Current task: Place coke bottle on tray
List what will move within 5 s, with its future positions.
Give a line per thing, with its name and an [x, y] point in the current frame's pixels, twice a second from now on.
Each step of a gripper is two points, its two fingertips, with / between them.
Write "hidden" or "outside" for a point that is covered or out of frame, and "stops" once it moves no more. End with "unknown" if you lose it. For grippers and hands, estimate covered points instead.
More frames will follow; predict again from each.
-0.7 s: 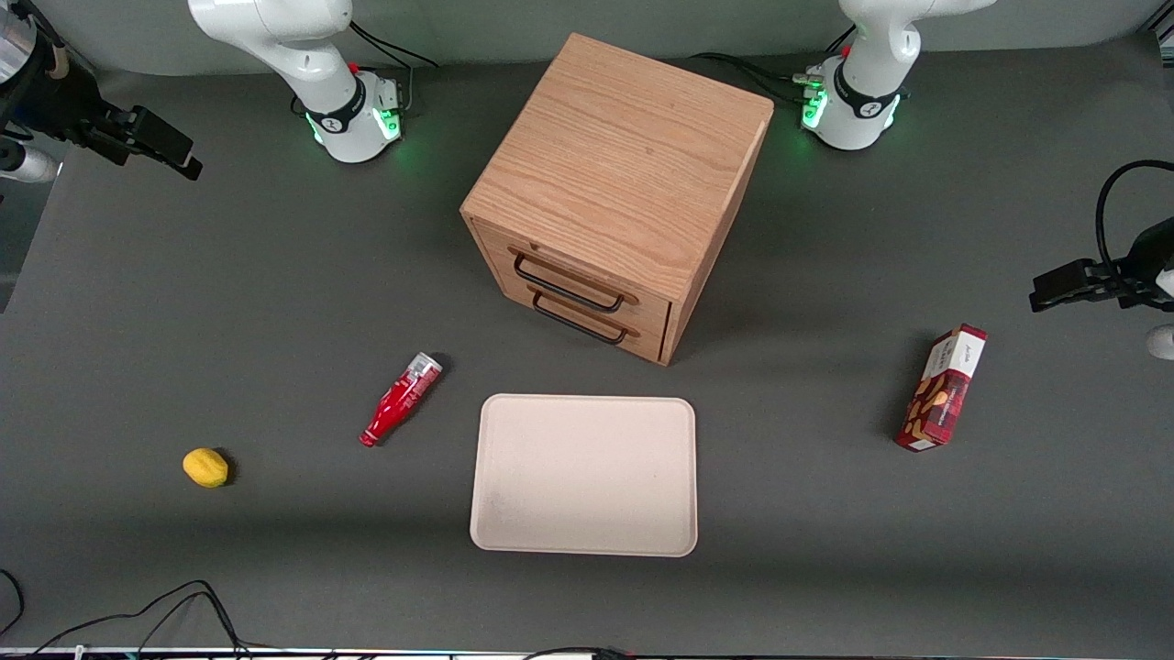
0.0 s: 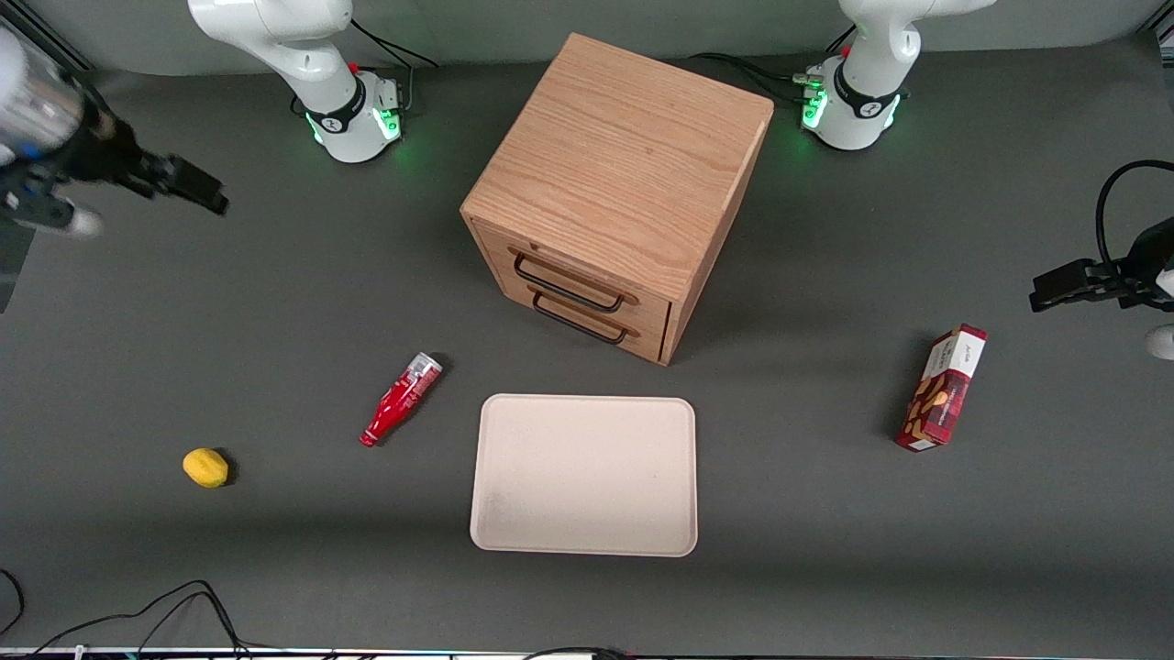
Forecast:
red coke bottle: [402, 398] [402, 398] [402, 398] [393, 395] [371, 386] [348, 376] [354, 382] [424, 419] [494, 457] [519, 458] [542, 458]
left gripper: [222, 213]/[228, 200] [294, 289]/[291, 272] [365, 364]/[354, 343] [405, 406]/[391, 385] [389, 387]/[381, 376] [372, 368]/[372, 366] [383, 368]/[385, 370] [449, 406]/[450, 405] [516, 444]/[515, 440] [479, 433]/[479, 430] [437, 421]/[438, 418]

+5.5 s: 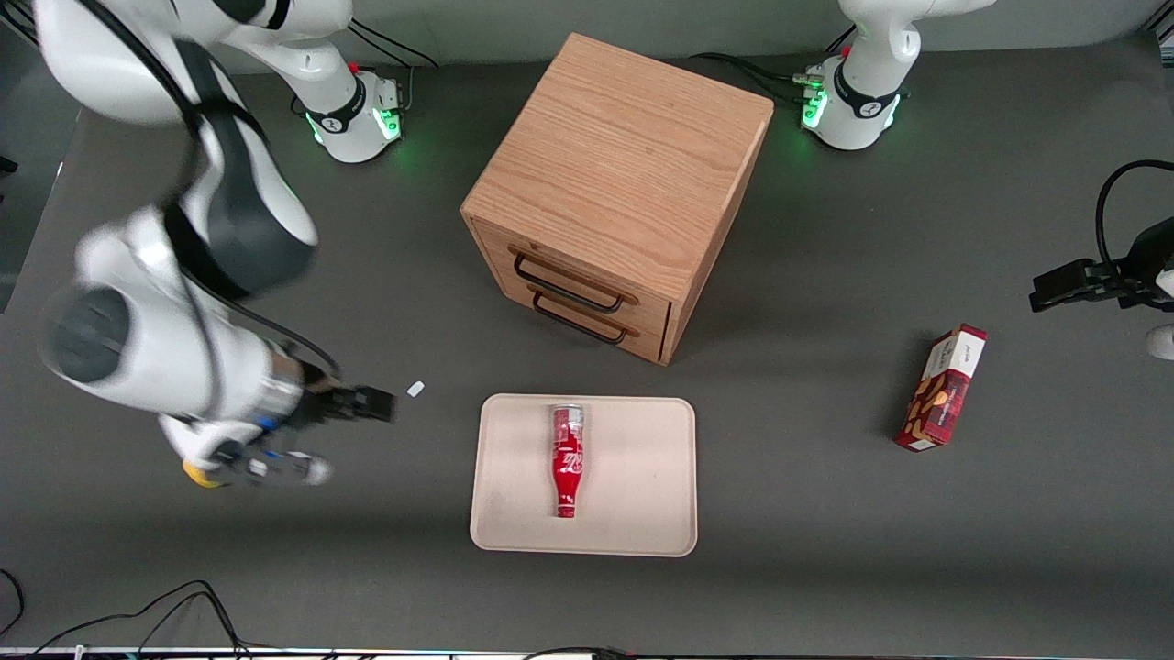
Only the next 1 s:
red coke bottle: [567, 458] [583, 458] [596, 458]
left gripper: [391, 407]/[394, 405] [281, 300]/[285, 293] [193, 214]/[198, 203]

